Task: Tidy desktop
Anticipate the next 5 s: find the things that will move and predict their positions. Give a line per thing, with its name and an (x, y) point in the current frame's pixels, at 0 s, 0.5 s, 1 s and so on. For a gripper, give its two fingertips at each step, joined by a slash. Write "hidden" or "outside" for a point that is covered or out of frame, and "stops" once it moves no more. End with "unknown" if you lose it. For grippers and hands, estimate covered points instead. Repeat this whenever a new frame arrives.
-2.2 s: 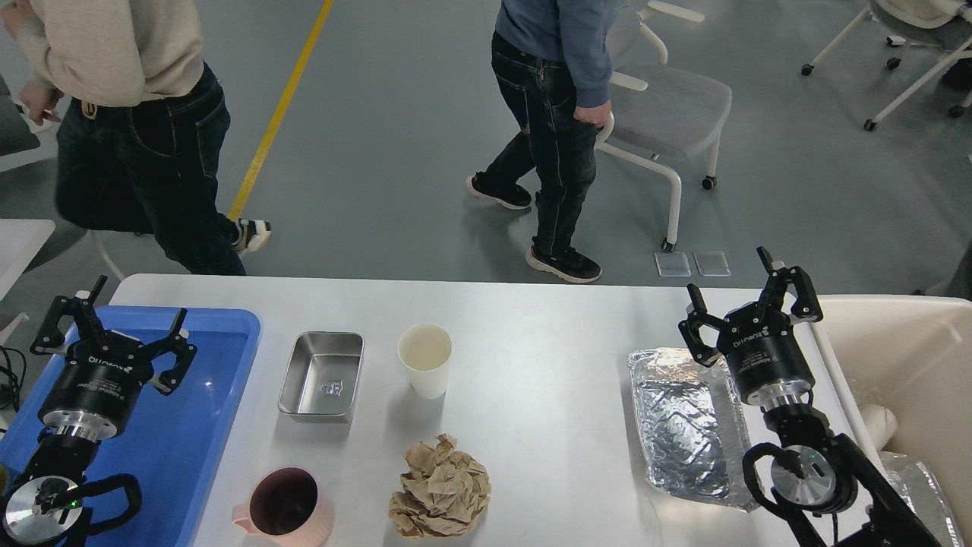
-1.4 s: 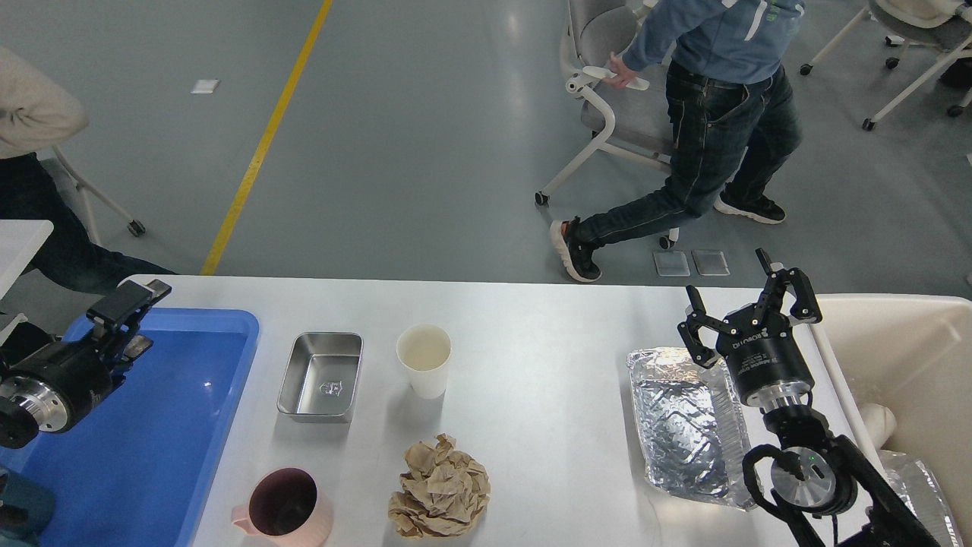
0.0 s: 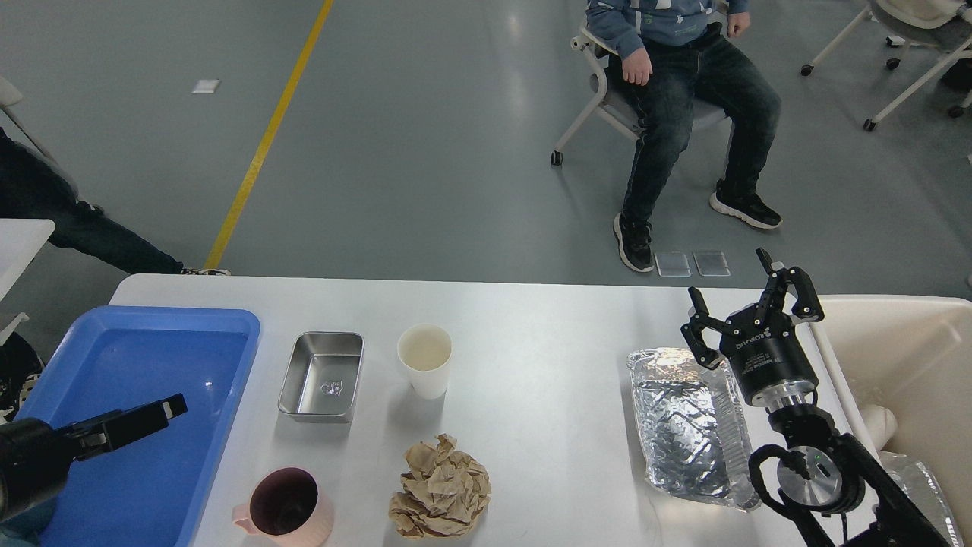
pink mug: (287, 511) (287, 511) (287, 511) (285, 512) (274, 490) (252, 427) (199, 377) (156, 413) (130, 463) (124, 488) (132, 497)
robot's left gripper: (184, 395)/(128, 411) (251, 443)/(197, 438) (277, 475)/(230, 453) (265, 488)/(259, 484) (264, 481)/(264, 481) (247, 418)/(247, 418) (171, 348)/(171, 348) (126, 395)/(126, 395) (88, 450)/(88, 450) (93, 479)/(93, 479) (116, 480)/(54, 478)
robot's right gripper: (756, 242)/(695, 278) (757, 246)/(695, 281) (769, 249)/(707, 284) stops

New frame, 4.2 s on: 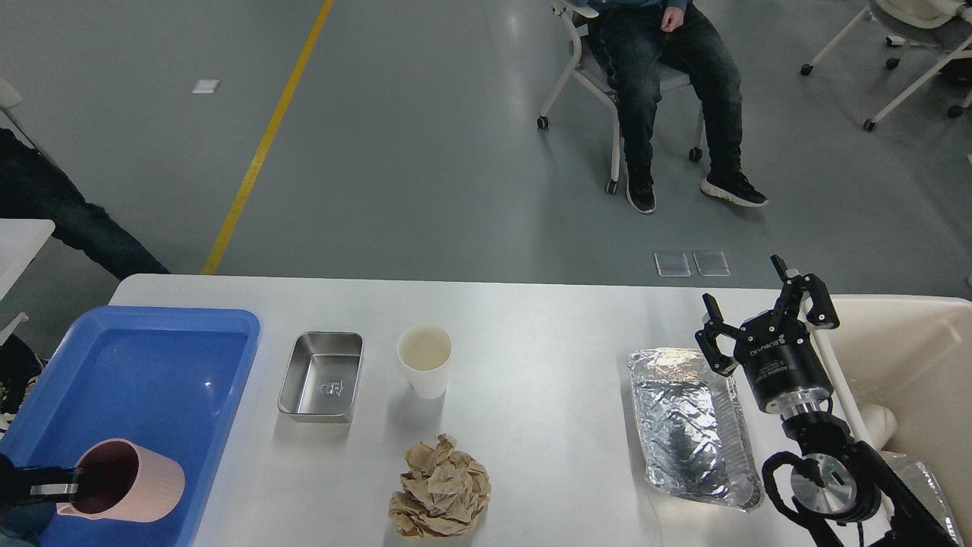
pink mug: (126, 482) (122, 494) (138, 499) stops
robot's left gripper: (96, 467)/(96, 467) (110, 479)/(67, 478) (121, 474)/(54, 472) (111, 395)/(44, 399) (145, 302)/(84, 303) (153, 278)/(92, 275) (154, 264)/(93, 262) (166, 305)/(108, 309) (190, 329)/(134, 338) (270, 342)/(219, 350) (301, 361)/(262, 367)

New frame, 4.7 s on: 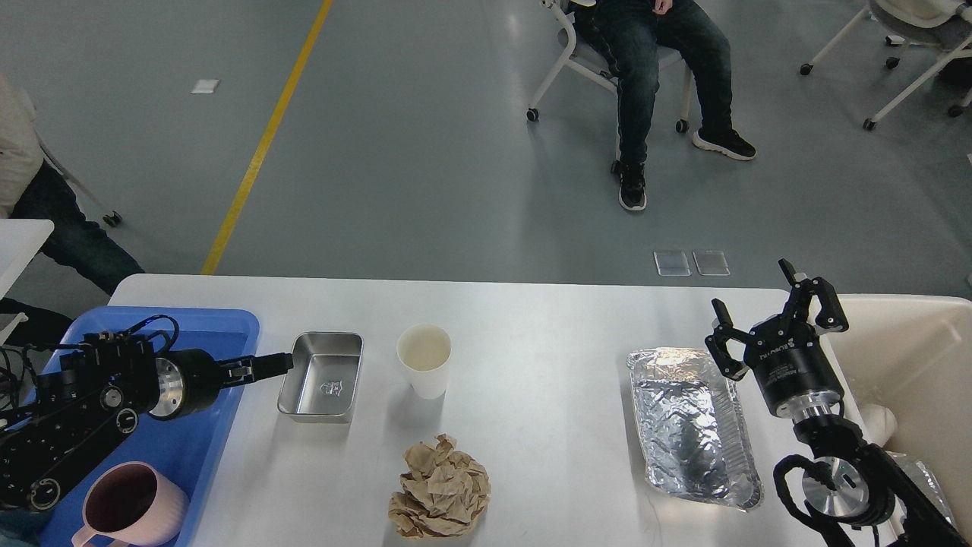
small stainless steel tray: (320, 377) (320, 377) (323, 376) (328, 367) (294, 333) (205, 296) (130, 308) (135, 360) (164, 386) stops
robot's left gripper: (289, 353)/(239, 362) (305, 372)/(266, 377) (298, 391)/(288, 391) (302, 377)/(302, 377) (252, 339)/(252, 339) (121, 286)/(121, 286) (83, 321)/(83, 321) (86, 388)/(86, 388) (146, 402)/(103, 413) (142, 371)/(81, 387) (66, 165)/(58, 221)

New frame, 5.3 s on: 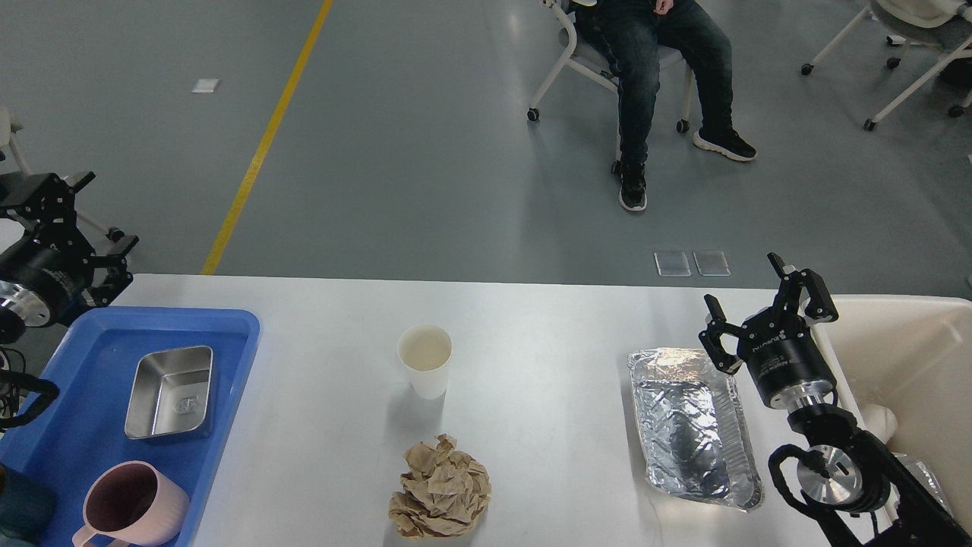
robot's left gripper: (96, 178)/(138, 235) (138, 202)/(201, 236) (137, 210)/(204, 239) (191, 234)/(250, 266) (197, 249)/(254, 281) (198, 250)/(255, 282) (193, 256)/(249, 288) (202, 262)/(255, 296) (209, 265)/(261, 300) (221, 270)/(270, 306) (219, 271)/(269, 307)
robot's right gripper: (769, 245)/(711, 284) (775, 221)/(741, 269) (689, 253)/(707, 285) (739, 333)/(786, 328) (811, 389)/(865, 368) (857, 387)/(917, 378) (760, 355)/(803, 382) (738, 380)/(758, 437) (690, 439)/(709, 500) (644, 436)/(657, 496) (670, 457)/(683, 519)

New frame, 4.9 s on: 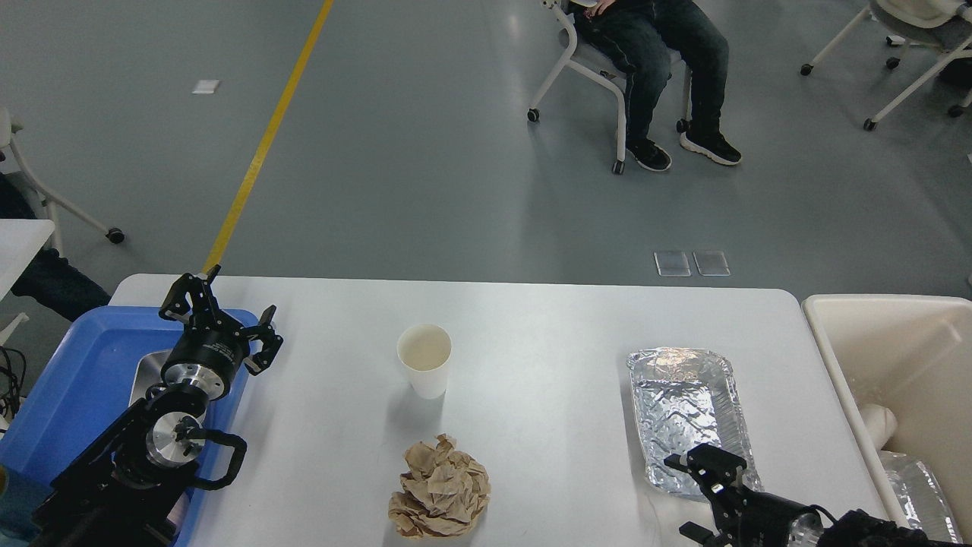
aluminium foil tray: (693, 427) (693, 427) (693, 427) (691, 423) (678, 410) (688, 378) (688, 382) (639, 375) (593, 382) (542, 382) (503, 378)
robot's left gripper: (219, 271)/(269, 308) (218, 271)/(267, 308) (218, 274)/(267, 310) (217, 277)/(267, 313) (217, 277)/(266, 314) (217, 278)/(266, 314) (217, 277)/(266, 314) (212, 280)/(258, 320) (208, 279)/(254, 319) (203, 276)/(248, 316) (183, 274)/(229, 315)
robot's right gripper: (666, 457)/(680, 519) (694, 451)/(704, 515) (679, 459)/(687, 508) (688, 472)/(692, 495) (686, 477)/(686, 477) (717, 443)/(717, 443) (767, 408)/(767, 408) (685, 386)/(685, 386) (650, 391)/(650, 391) (609, 395)/(609, 395) (562, 390)/(562, 390)

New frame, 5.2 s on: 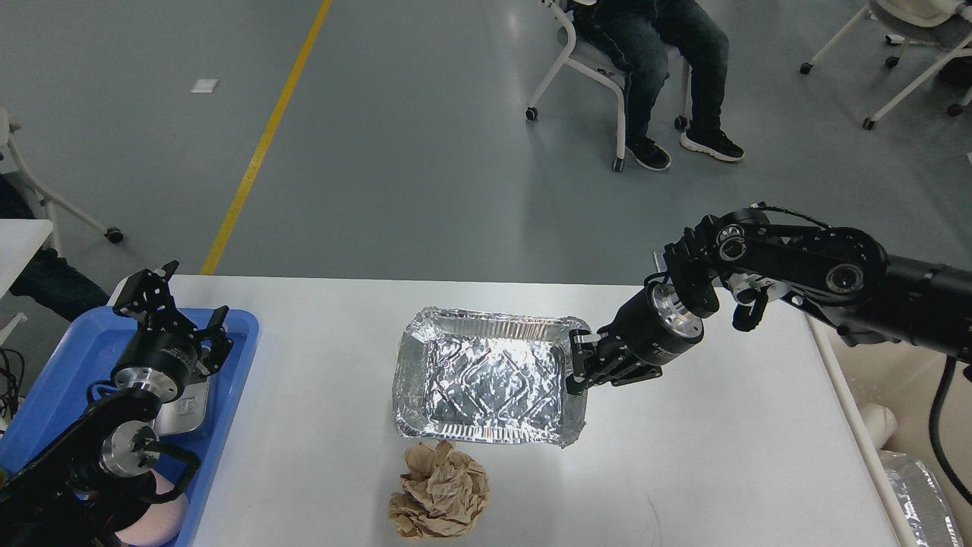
aluminium foil tray: (492, 377) (507, 363) (512, 361) (513, 355) (516, 352) (516, 351) (516, 354) (513, 353) (510, 353) (510, 353) (508, 360)
white paper cup: hidden (425, 362) (425, 362) (425, 362) (425, 362) (425, 362) (425, 362) (425, 362) (423, 367) (397, 354) (312, 279)
robot's left gripper: (172, 262)/(215, 304) (232, 239)/(236, 289) (213, 327)/(167, 355) (127, 325)/(62, 339) (161, 317)/(101, 331) (288, 281)/(240, 290) (364, 312)/(320, 317) (401, 331)/(362, 333) (412, 354)/(405, 354) (395, 349)/(395, 349) (293, 268)/(293, 268)
robot's right gripper: (565, 389)/(565, 389) (578, 377)/(578, 377) (584, 375)/(584, 375) (586, 367)/(586, 367) (589, 362)/(589, 362) (588, 367)/(588, 367) (587, 368)/(587, 368) (583, 368)/(583, 368) (581, 368)/(581, 368) (583, 369)/(583, 369) (580, 377)/(580, 377)

